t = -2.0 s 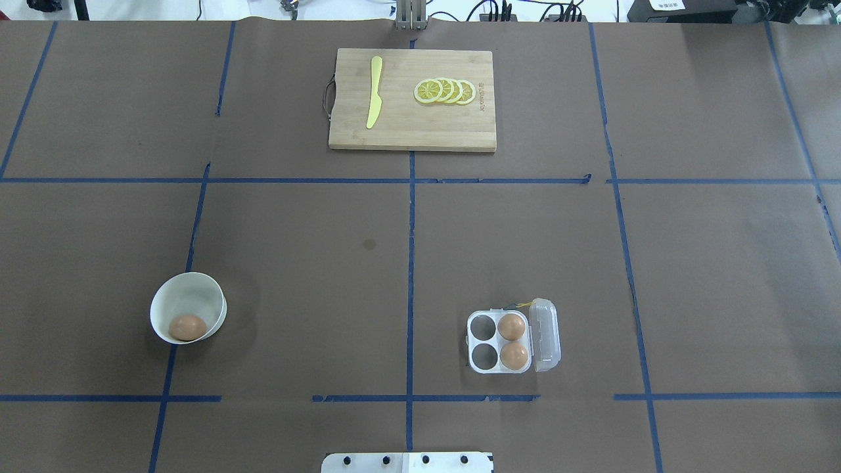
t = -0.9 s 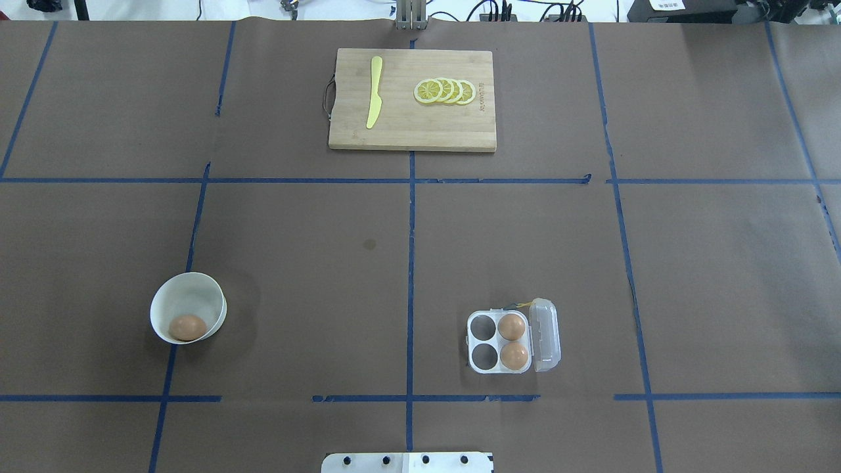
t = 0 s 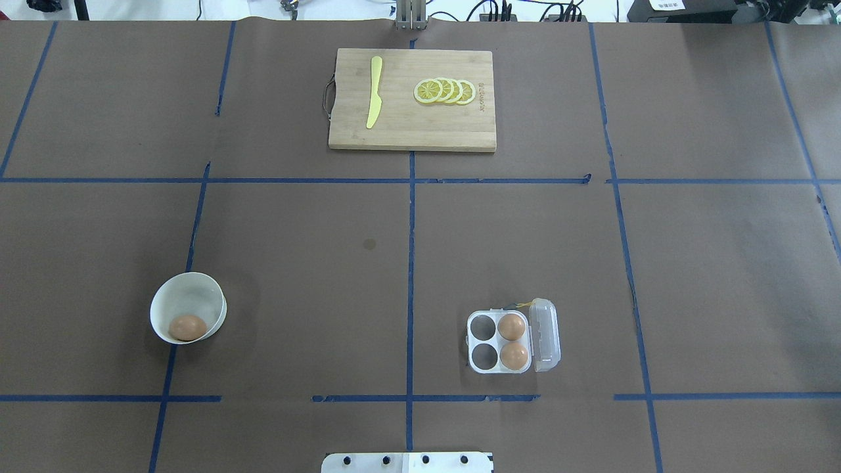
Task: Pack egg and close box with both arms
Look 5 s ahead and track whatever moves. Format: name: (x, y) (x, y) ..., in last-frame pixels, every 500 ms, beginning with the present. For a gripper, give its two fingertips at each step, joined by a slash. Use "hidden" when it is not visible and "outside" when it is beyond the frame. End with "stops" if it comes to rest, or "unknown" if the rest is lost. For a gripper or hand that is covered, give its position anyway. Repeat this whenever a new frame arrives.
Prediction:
robot's left gripper: outside outside/(17, 174) (81, 213)/(94, 248) (131, 259)/(140, 293) (168, 273)/(178, 303) (182, 282)/(190, 312) (185, 293)/(192, 323) (183, 301)/(189, 330) stops

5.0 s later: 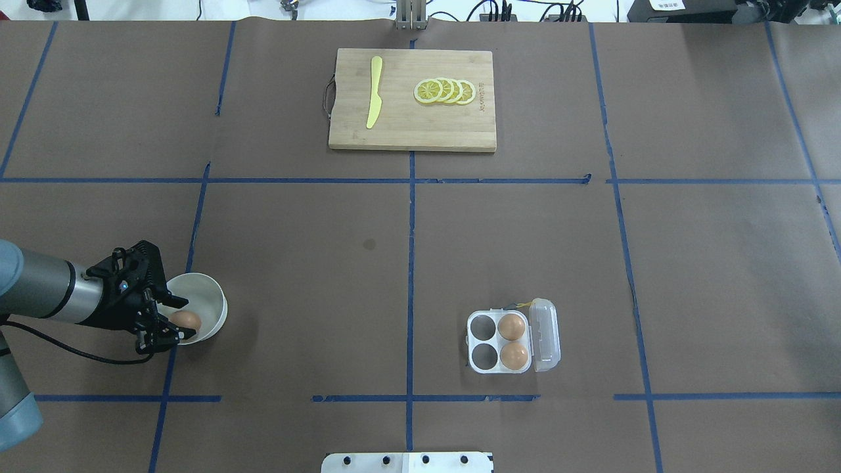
brown egg: (184, 322) (185, 318) (189, 310) (209, 295) (265, 274) (325, 259) (420, 280) (470, 306) (487, 318) stops
robot's left gripper: (185, 304)/(192, 333) (186, 304)/(193, 332) (192, 298)/(197, 321) (202, 284)/(208, 308) (242, 264)/(250, 288) (327, 239)/(337, 259) (423, 268)/(436, 289) (470, 291)/(482, 316) (493, 308)/(507, 332) stops

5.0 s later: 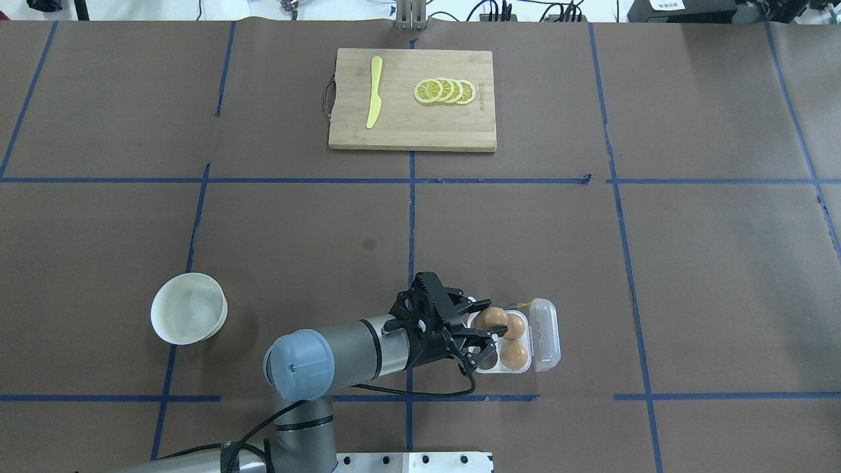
robot's left gripper: (490, 305)/(504, 329) (493, 312)/(507, 336) (492, 312)/(510, 341) (483, 300)/(512, 347) (471, 265)/(502, 310) (360, 183)/(394, 220) (154, 39)/(196, 84) outside outside outside outside
robot's right gripper: outside outside outside outside outside outside outside outside outside (794, 196)/(840, 186) (692, 243)/(720, 244)

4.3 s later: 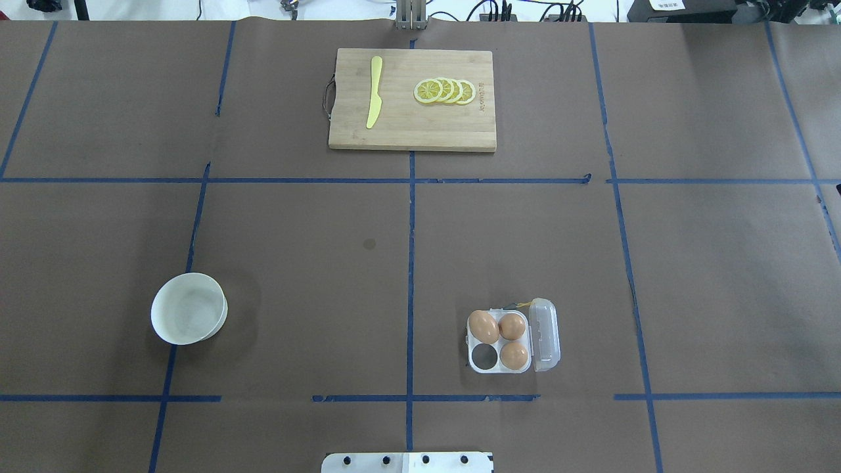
brown egg: (484, 326) (484, 326) (484, 326) (484, 326) (485, 326) (485, 326) (485, 326) (485, 326) (482, 309) (480, 291) (480, 288)
clear plastic egg box with hinged lid: (514, 338) (514, 338) (514, 338) (509, 339) (501, 340) (501, 340) (501, 340) (501, 340) (497, 323) (493, 306) (493, 304)
robot's right gripper: (831, 184)/outside (725, 224)/(761, 223) (637, 277)/(655, 279) (541, 312)/(558, 314) (496, 316)/(496, 316) (492, 348)/(492, 348) (495, 397)/(495, 397) (502, 388)/(502, 388) (507, 359)/(507, 359) (494, 339)/(494, 339) (494, 337)/(494, 337)

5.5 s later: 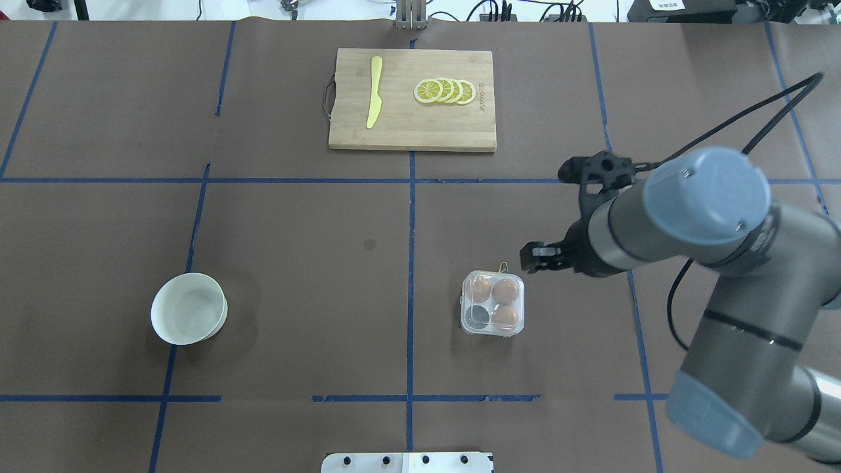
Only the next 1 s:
robot's right gripper: (534, 260)/(573, 258) (706, 173)/(757, 161) outside

